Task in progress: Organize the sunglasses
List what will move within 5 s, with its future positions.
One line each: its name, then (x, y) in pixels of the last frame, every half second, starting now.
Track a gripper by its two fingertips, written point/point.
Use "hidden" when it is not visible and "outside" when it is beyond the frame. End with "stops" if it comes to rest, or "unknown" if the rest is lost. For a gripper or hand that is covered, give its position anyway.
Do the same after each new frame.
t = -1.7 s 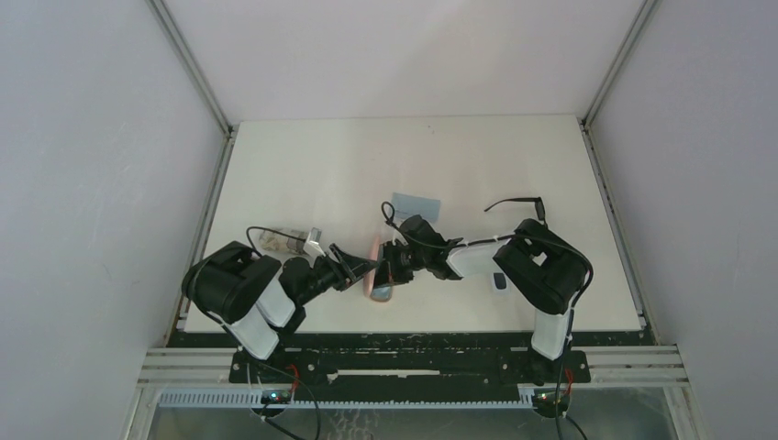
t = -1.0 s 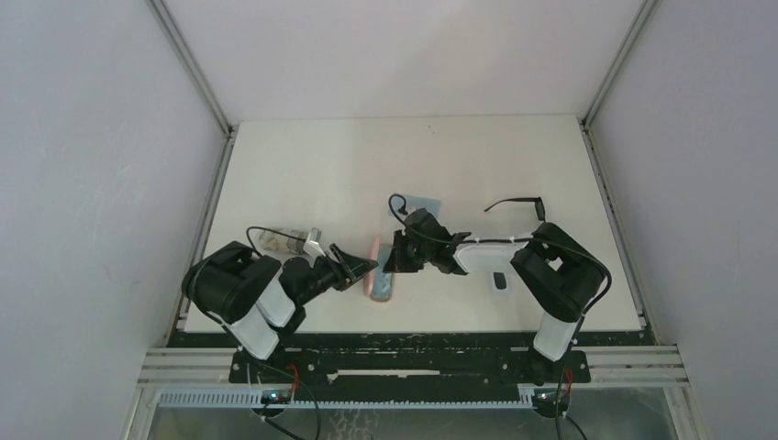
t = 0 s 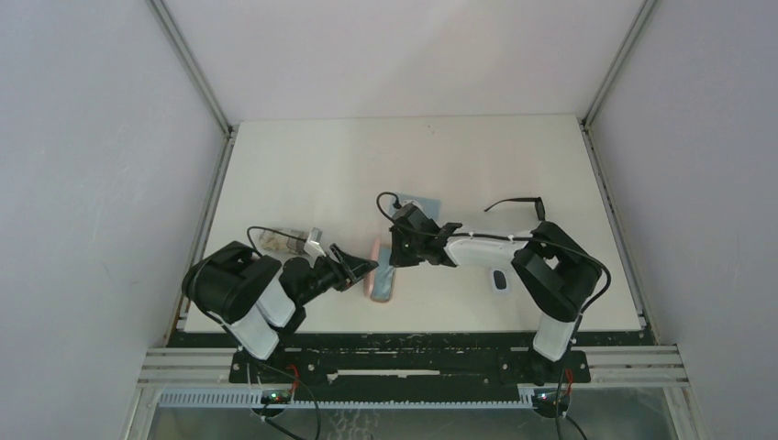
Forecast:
white sunglasses: (497, 267) (497, 267) (497, 267) (497, 267) (501, 267) (504, 267) (505, 266) (504, 265) (492, 260) (462, 254) (426, 257)
right gripper: (390, 265)/(391, 260) (444, 254)/(447, 248) (472, 263)/(482, 260) (475, 268)/(498, 260) (475, 270)/(503, 260) (475, 270)/(504, 260) (477, 269)/(505, 258) (479, 268)/(505, 258) (475, 262)/(494, 256) (458, 254)/(465, 252) (427, 254)/(428, 251)

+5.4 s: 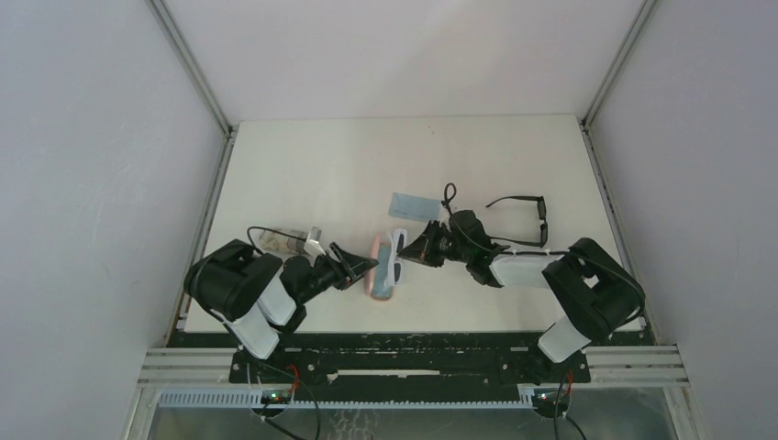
white sunglasses: (396, 258) (390, 260) (388, 263) stops
right gripper: (397, 255)/(399, 253) (392, 258)/(394, 254) (390, 259)/(392, 256) (386, 262)/(387, 258) (384, 264)/(386, 260) (386, 264)/(388, 258) (393, 264)/(394, 259) (388, 265)/(391, 260) stops

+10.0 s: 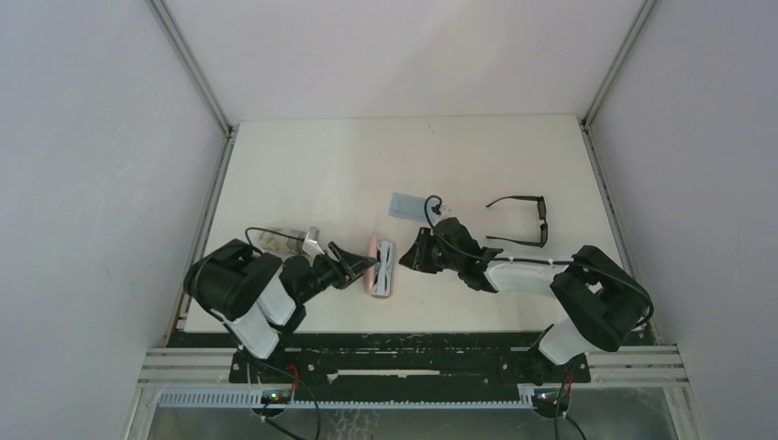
pink glasses case: (379, 266) (377, 266) (375, 263) (378, 261) (376, 259) (372, 258) (366, 262) (363, 265) (361, 264) (361, 252) (354, 217)
left gripper: (376, 261)/(372, 259) (376, 263)/(371, 260) (376, 260)/(371, 257) (381, 257)/(376, 255) (384, 257)/(379, 254) (383, 259)/(379, 255) (375, 268)/(375, 258) (372, 279)/(371, 258) (374, 280)/(374, 256) (371, 266)/(374, 242) (364, 226)/(364, 205)
right gripper: (399, 264)/(400, 260) (400, 271)/(402, 266) (394, 269)/(397, 266) (391, 267)/(393, 264) (390, 267)/(393, 264) (394, 266)/(395, 263) (407, 260)/(409, 257) (416, 263)/(418, 259) (420, 264)/(422, 259) (425, 263)/(426, 259) (429, 263)/(431, 259)

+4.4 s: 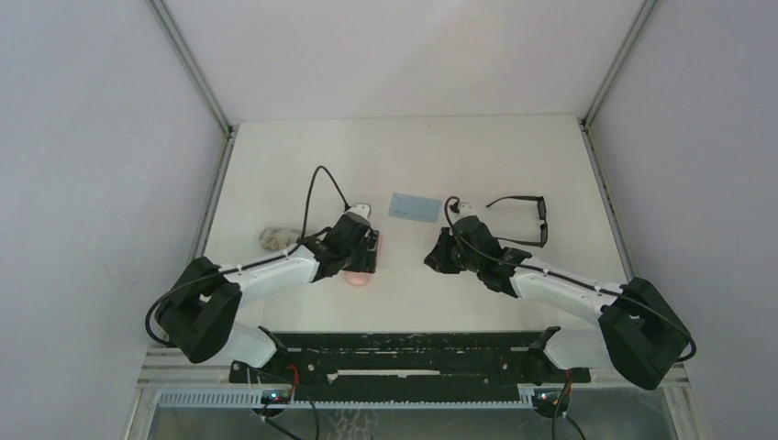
pink glasses case: (362, 256) (355, 221) (349, 192) stops
patterned beige glasses case: (288, 241) (288, 241) (288, 241) (288, 241) (288, 241) (288, 241) (288, 241) (292, 235) (328, 240) (392, 255) (398, 267)
left gripper: (372, 271)/(376, 247) (365, 231)/(366, 209) (357, 198)/(354, 178) (343, 195)/(333, 172) (323, 204)/(314, 176) (279, 263)/(304, 226) (284, 265)/(305, 227) (288, 257)/(309, 225) (326, 256)/(337, 233) (394, 261)/(385, 250) (401, 274)/(397, 259)
right gripper: (424, 263)/(425, 259) (428, 263)/(430, 259) (433, 262)/(436, 258) (442, 260)/(444, 255) (449, 258)/(451, 254) (449, 263)/(451, 258) (451, 263)/(453, 258) (453, 258)/(456, 254) (457, 255)/(460, 250) (463, 252)/(466, 248) (463, 255)/(467, 251)

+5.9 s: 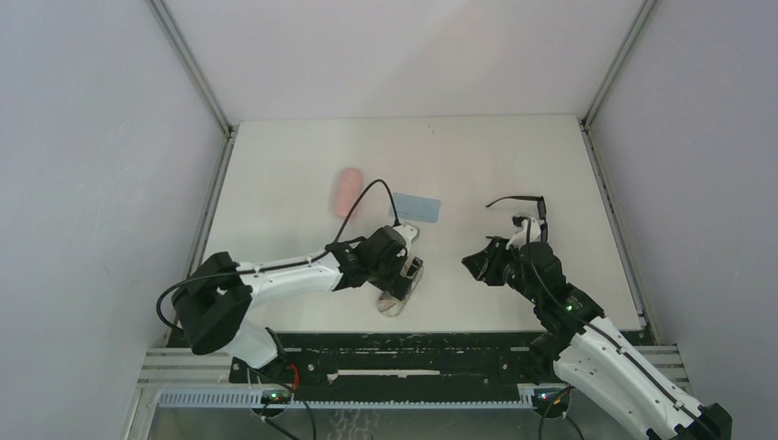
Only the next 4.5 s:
patterned beige glasses case: (400, 287) (401, 287) (400, 286) (405, 268) (399, 238) (405, 253) stops
left gripper: (402, 298)/(412, 272) (403, 299)/(417, 276) (402, 300)/(417, 277) (406, 284)/(411, 261) (406, 255)/(396, 239) (408, 273)/(400, 246) stops
right gripper: (462, 261)/(467, 256) (462, 262)/(467, 257) (462, 264)/(467, 258) (460, 262)/(466, 257) (442, 258)/(452, 237) (422, 260)/(423, 223) (415, 265)/(419, 229) (410, 269)/(416, 236) stops

